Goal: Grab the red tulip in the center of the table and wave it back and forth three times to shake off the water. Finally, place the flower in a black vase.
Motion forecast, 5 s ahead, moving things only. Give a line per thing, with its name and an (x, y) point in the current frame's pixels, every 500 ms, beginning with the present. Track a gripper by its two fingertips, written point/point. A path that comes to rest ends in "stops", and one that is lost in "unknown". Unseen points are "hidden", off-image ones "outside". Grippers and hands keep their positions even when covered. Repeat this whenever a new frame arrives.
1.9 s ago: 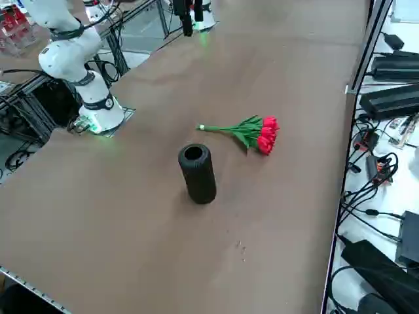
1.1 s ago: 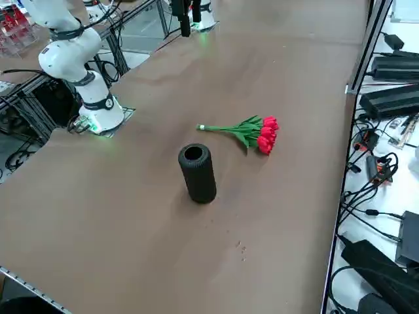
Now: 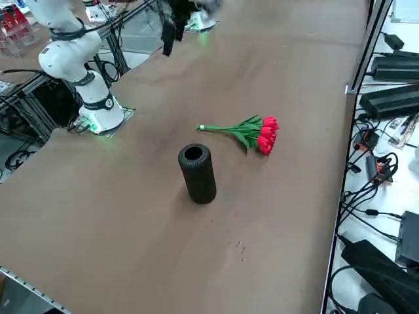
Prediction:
red tulip bouquet: (249, 133) (249, 133) (249, 133) (249, 133) (249, 133) (248, 135) (248, 136) (249, 136) (249, 126) (249, 116) (221, 91)
gripper: (167, 54)/(178, 40) (181, 103)/(191, 88) (205, 131)/(214, 115) (218, 141)/(226, 125) (223, 141)/(230, 125) (224, 141)/(231, 126) (227, 136)/(229, 132) (229, 135)/(230, 133) (233, 134)/(236, 131) (227, 124)/(231, 123) (211, 128)/(216, 128)

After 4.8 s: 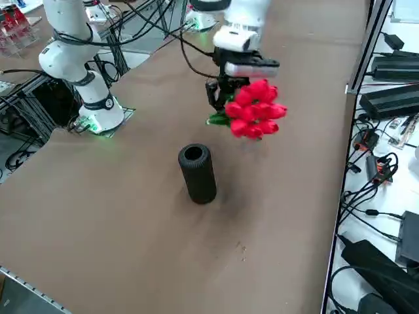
red tulip bouquet: (249, 111) (193, 71) (177, 42) (200, 23) (230, 9) (224, 9) (182, 24) (171, 26) (192, 16) (213, 5) (197, 10)
gripper: (222, 124)/(226, 124) (193, 118)/(199, 118) (152, 98)/(159, 98) (189, 66)/(195, 66) (232, 21)/(236, 21) (219, 23)/(223, 22) (170, 66)/(176, 65) (162, 63)/(168, 61) (205, 27)/(209, 26) (215, 6)/(220, 6) (209, 6)/(213, 6)

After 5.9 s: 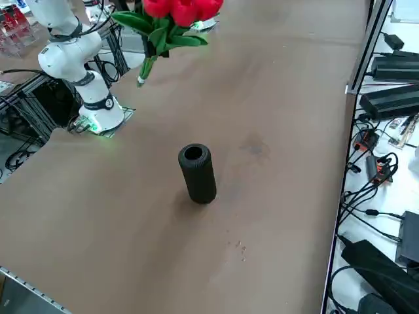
red tulip bouquet: (170, 18) (185, 14) (201, 9) (198, 13) (177, 24) (181, 57) (187, 84) (186, 99) (186, 112) (186, 123) (187, 134)
gripper: (155, 58)/(161, 58) (203, 26)/(207, 26) (216, 3)/(220, 3) (202, 17)/(206, 17) (168, 55)/(174, 56) (179, 98)/(185, 99) (188, 131)/(194, 132) (187, 140)/(192, 141) (184, 142)/(194, 144) (173, 122)/(205, 131) (172, 81)/(203, 90)

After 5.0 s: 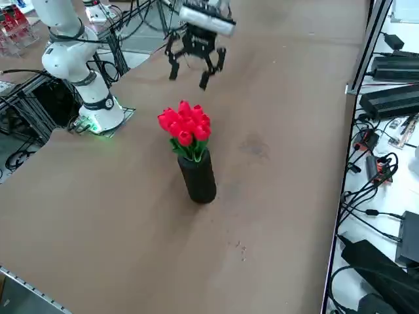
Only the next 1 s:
gripper: (172, 81)/(203, 90) (187, 61)/(213, 56) (200, 46)/(216, 30)

